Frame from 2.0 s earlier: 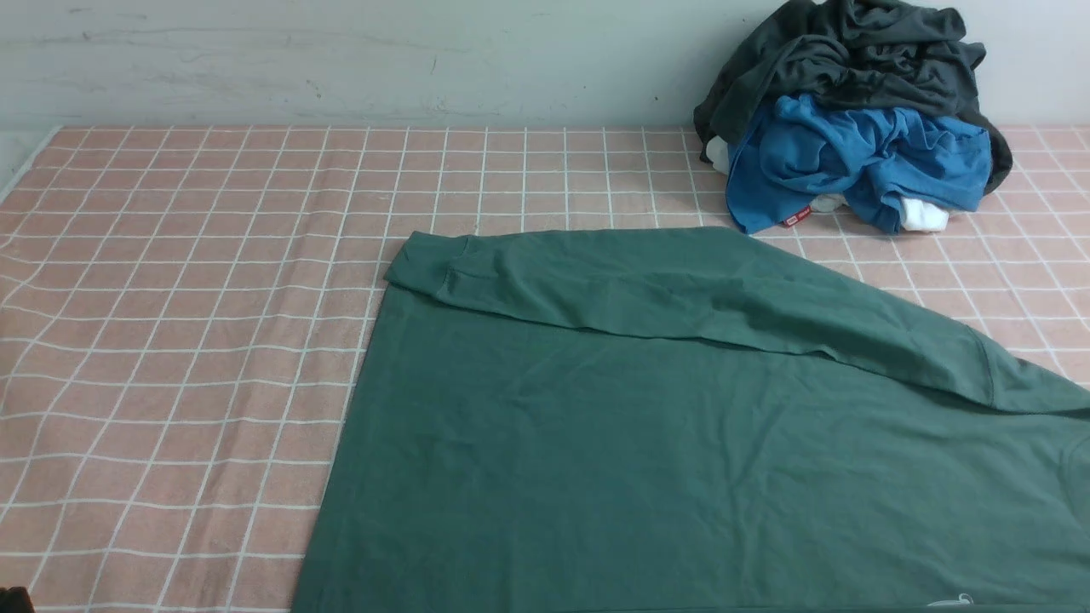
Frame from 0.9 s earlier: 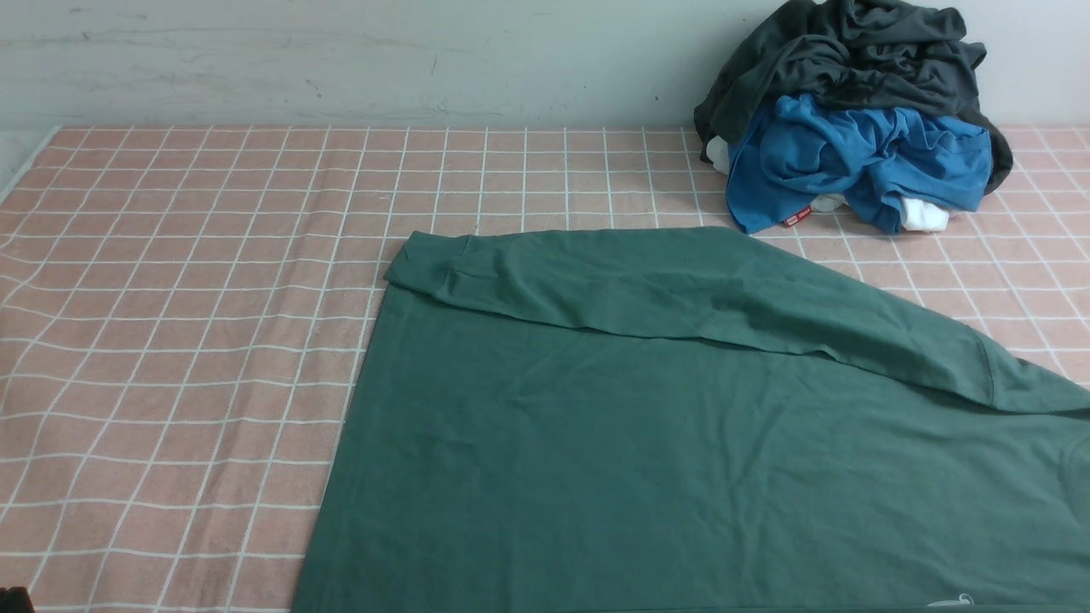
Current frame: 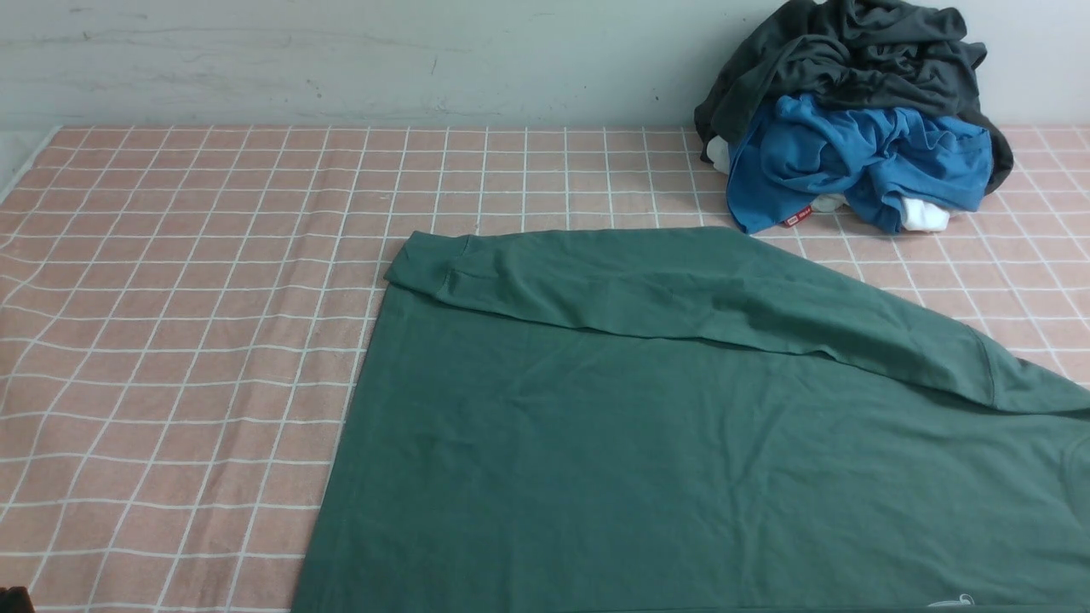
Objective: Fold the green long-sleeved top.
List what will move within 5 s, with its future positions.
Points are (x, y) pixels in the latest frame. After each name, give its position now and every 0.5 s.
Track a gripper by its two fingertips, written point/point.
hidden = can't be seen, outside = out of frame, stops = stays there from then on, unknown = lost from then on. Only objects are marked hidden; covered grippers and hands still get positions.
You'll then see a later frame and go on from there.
robot's left gripper: (21, 609)/(22, 609) (107, 595)/(107, 595) (89, 544)/(89, 544) (16, 443)/(16, 443) (259, 590)/(283, 611) outside outside (407, 341)/(408, 343) (412, 325)/(415, 329) (367, 283)/(404, 307) (391, 249)/(430, 259)
robot's right gripper: outside outside outside outside outside outside (1059, 592)/(1059, 592) (1025, 557)/(1025, 557) (1057, 532)/(1058, 531) (1025, 474)/(1029, 472) (952, 374)/(957, 372)

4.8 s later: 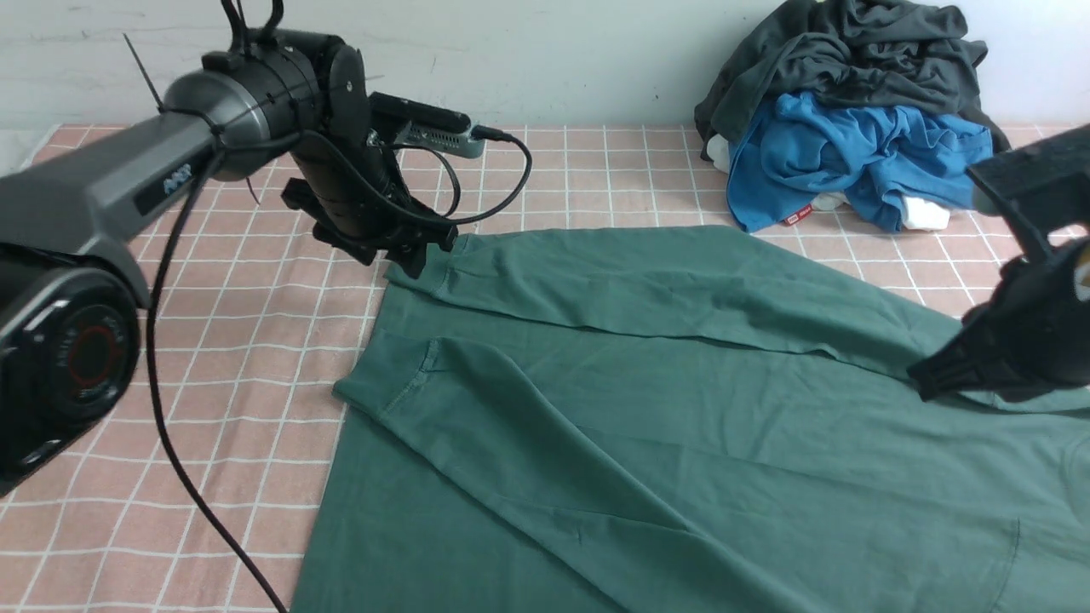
robot's left gripper: (378, 256)/(418, 268) (385, 259)/(422, 265) (415, 249)/(418, 249) (412, 198)/(415, 199) (410, 271)/(417, 273) (399, 271)/(428, 278) (404, 265)/(424, 269) (403, 251)/(411, 253) (393, 246)/(419, 253) (377, 252)/(400, 258) (388, 274)/(406, 277)
robot's right gripper: (970, 371)/(976, 369) (944, 389)/(948, 387) (942, 388)/(947, 386) (940, 384)/(945, 382) (939, 383)/(944, 381) (937, 379)/(942, 377) (937, 378)/(942, 376) (936, 378)/(941, 376) (923, 397)/(928, 395) stops

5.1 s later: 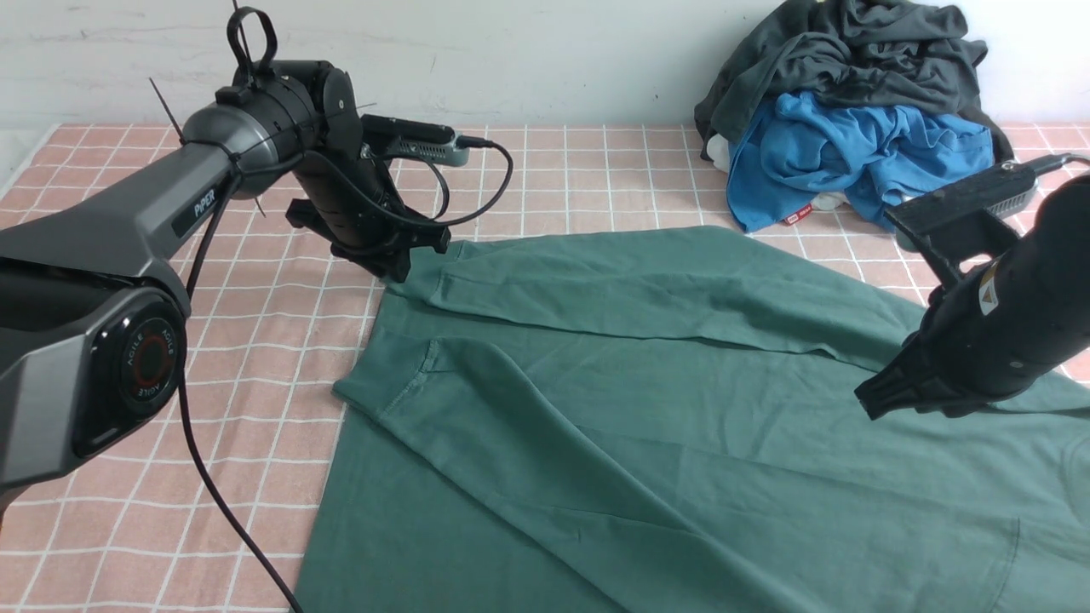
green long-sleeved top: (693, 451) (693, 451) (691, 441) (687, 463) (685, 475) stops
robot's left gripper: (390, 270)/(403, 273) (403, 259)/(405, 259) (369, 165)/(371, 165) (273, 382)/(276, 382) (228, 592)/(260, 596) outside outside outside outside outside outside
robot's right gripper: (922, 396)/(927, 394) (922, 396)/(927, 394) (982, 343)/(988, 340) (988, 327)/(995, 324) (961, 458)/(967, 455) (1015, 532)/(1020, 528) (1035, 583)/(1040, 578) stops

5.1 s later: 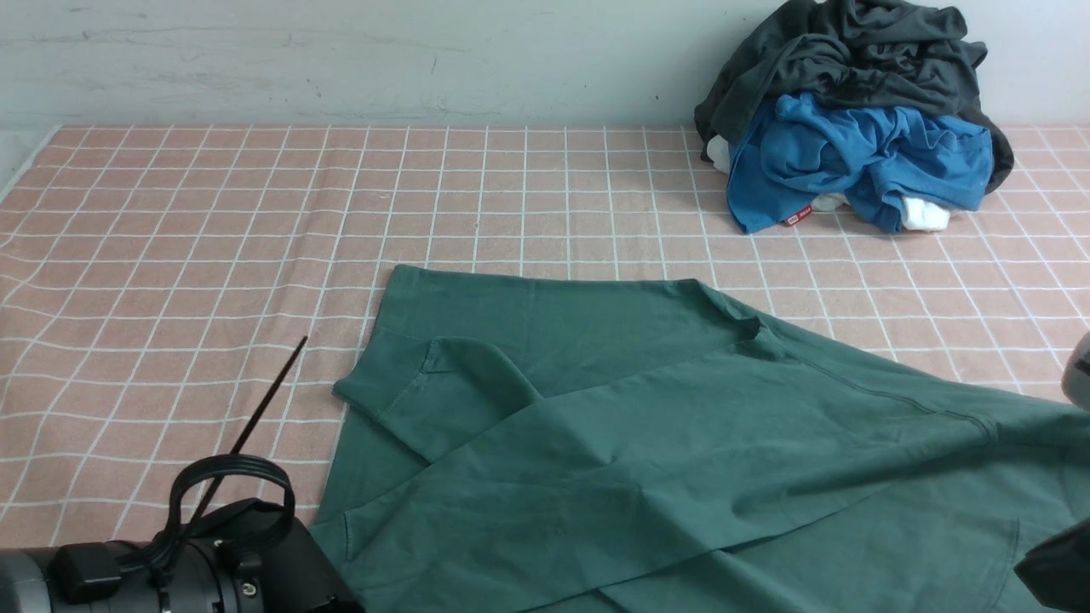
green long-sleeved top: (685, 477) (674, 484) (674, 484) (674, 484) (674, 484) (674, 484) (664, 463) (654, 443) (644, 422) (670, 378) (685, 370)
robot's left gripper: outside outside outside outside outside outside outside outside (325, 319)/(327, 321) (373, 228)/(374, 229) (360, 238)/(375, 249)
robot's right gripper: (1042, 578)/(1047, 573) outside outside outside outside outside outside outside (906, 362)/(907, 359) (870, 290)/(871, 288) (853, 293)/(879, 273)

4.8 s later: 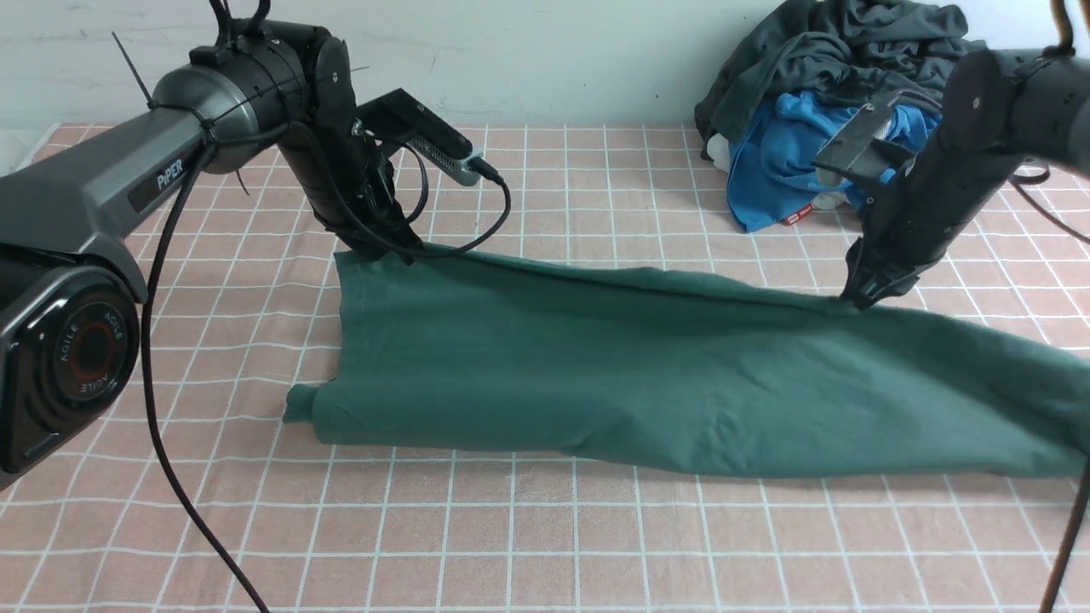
green long-sleeved top: (685, 368) (685, 373) (685, 369) (683, 371) (681, 375) (695, 373) (718, 370) (741, 367) (698, 373) (637, 381) (613, 382)
robot's left gripper: (376, 246)/(379, 248) (349, 213)/(389, 235) (425, 273)/(428, 275) (382, 450)/(382, 450) (356, 469)/(356, 469) (356, 466)/(356, 466) (355, 466)/(355, 466) (332, 395)/(332, 395) (229, 265)/(229, 265) (189, 239)/(190, 239) (190, 244)/(190, 244)
robot's right gripper: (856, 300)/(865, 290) (786, 304)/(815, 289) (687, 324)/(708, 315) (827, 278)/(852, 270) (1031, 335)/(1065, 332) outside outside outside (905, 76)/(910, 74) (495, 333)/(500, 330) (517, 293)/(565, 258)

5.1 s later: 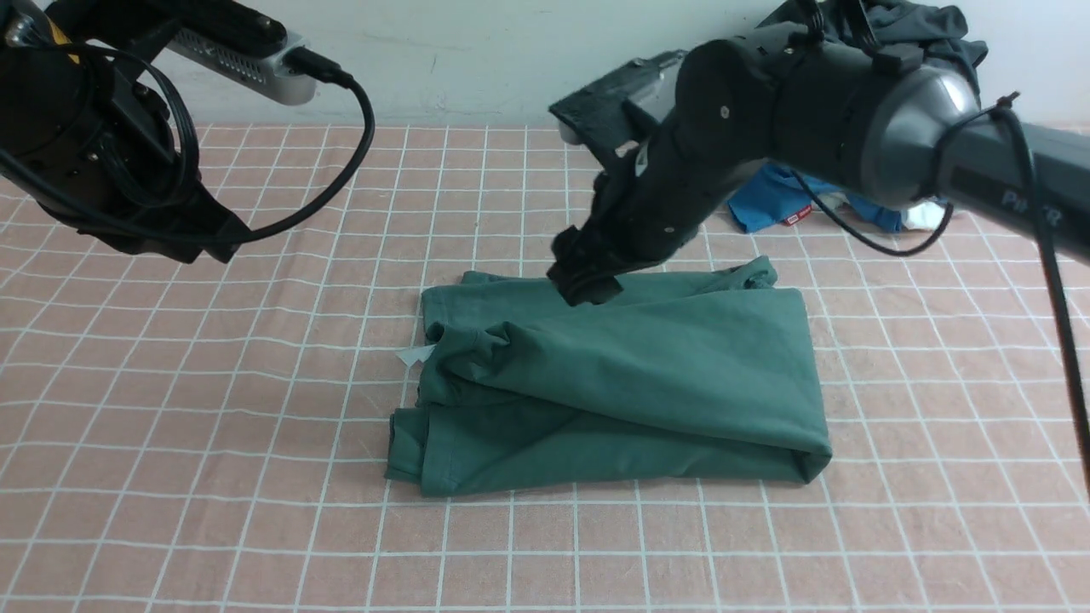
robot's left gripper: (190, 244)/(190, 244) (191, 240)/(192, 240) (192, 239)/(192, 239) (193, 229)/(193, 229) (21, 455)/(21, 455) outside outside stops
robot's right gripper: (560, 293)/(610, 260) (521, 457)/(562, 416) (469, 387)/(508, 360) (461, 293)/(501, 271) (660, 77)/(682, 67) (915, 73)/(915, 73) outside outside outside outside outside

